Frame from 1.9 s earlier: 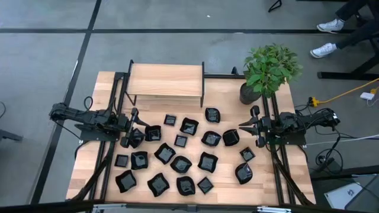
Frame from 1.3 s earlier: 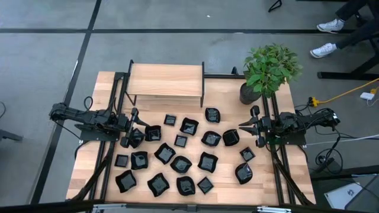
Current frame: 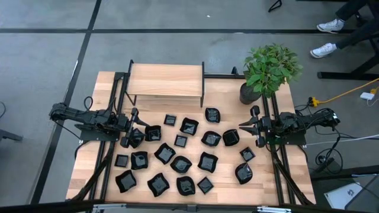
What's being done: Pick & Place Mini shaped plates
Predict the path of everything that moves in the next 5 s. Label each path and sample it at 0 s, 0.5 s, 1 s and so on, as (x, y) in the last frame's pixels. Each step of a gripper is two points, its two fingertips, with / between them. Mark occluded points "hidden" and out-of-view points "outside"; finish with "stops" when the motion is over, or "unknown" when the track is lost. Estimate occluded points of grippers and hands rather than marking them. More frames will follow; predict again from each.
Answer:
robot's right gripper: (239, 128)/(239, 126) (239, 128)/(239, 126) (236, 131)/(235, 128) (228, 130)/(228, 128) (221, 146)/(221, 144) (226, 150)/(225, 148) (226, 142)/(226, 140) (225, 142)/(226, 140) (224, 144)/(225, 142) (229, 142)/(229, 140) (223, 144)/(224, 142)

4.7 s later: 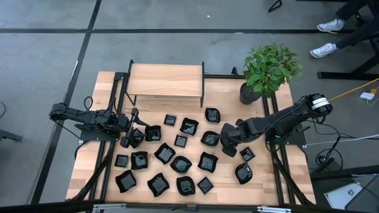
small black square plate: (211, 138) (211, 138) (210, 138) (210, 138) (211, 138) (213, 137) (220, 133) (202, 124) (196, 110) (194, 100) (193, 92)
robot's right gripper: (226, 141)/(227, 140) (223, 145)/(224, 143) (223, 147)/(225, 142) (225, 146)/(227, 142) (226, 144)/(226, 144) (226, 141)/(226, 141) (221, 136)/(221, 136) (205, 126)/(205, 126) (200, 113)/(200, 113) (199, 98)/(199, 98) (192, 91)/(192, 91)

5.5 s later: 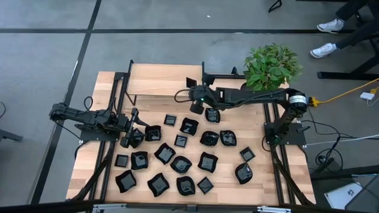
robot's right gripper: (193, 87)/(193, 87) (195, 88)/(195, 88) (195, 88)/(195, 88) (195, 88)/(195, 88) (194, 90)/(195, 86) (187, 104)/(188, 98) (193, 127)/(193, 121) (212, 139)/(212, 133) (222, 146)/(222, 140) (225, 148)/(226, 143) (223, 147)/(223, 142)

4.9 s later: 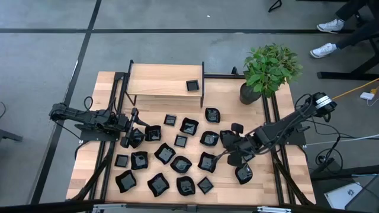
black leaf-shaped plate: (228, 138) (228, 138) (228, 138) (227, 137) (228, 136) (228, 135) (227, 135) (221, 131) (211, 126) (203, 120) (185, 115)
robot's right gripper: (223, 148)/(223, 143) (227, 147)/(228, 142) (228, 147)/(229, 143) (229, 146)/(230, 142) (230, 146)/(231, 142) (229, 144)/(229, 143) (228, 143)/(228, 142) (223, 138)/(223, 138) (213, 133)/(213, 132) (210, 127)/(210, 127) (189, 121)/(189, 121)

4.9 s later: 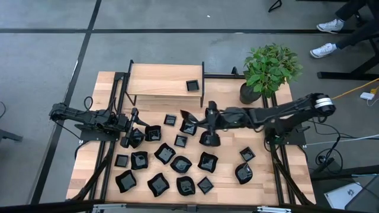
black leaf-shaped plate: (189, 117) (171, 105) (172, 92) (174, 82) stops
robot's right gripper: (194, 124)/(194, 123) (175, 111)/(175, 111) (171, 99)/(171, 99) (176, 86)/(176, 86) (176, 88)/(176, 87) (174, 87)/(175, 85) (170, 107)/(170, 100) (178, 138)/(177, 131) (188, 147)/(186, 141) (191, 144)/(190, 137) (189, 139)/(189, 132)

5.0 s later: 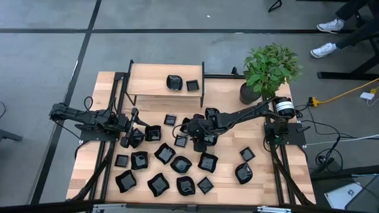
black wavy square plate: (189, 126) (189, 126) (191, 125) (190, 125) (187, 127) (178, 126) (168, 122) (161, 109) (156, 92) (155, 84) (156, 82)
robot's right gripper: (189, 139)/(189, 132) (189, 136)/(189, 129) (189, 135)/(190, 128) (188, 133)/(189, 131) (186, 133)/(186, 133) (177, 133)/(177, 133) (169, 129)/(169, 129) (162, 114)/(162, 114) (156, 97)/(156, 97) (153, 90)/(153, 90) (155, 87)/(155, 85)

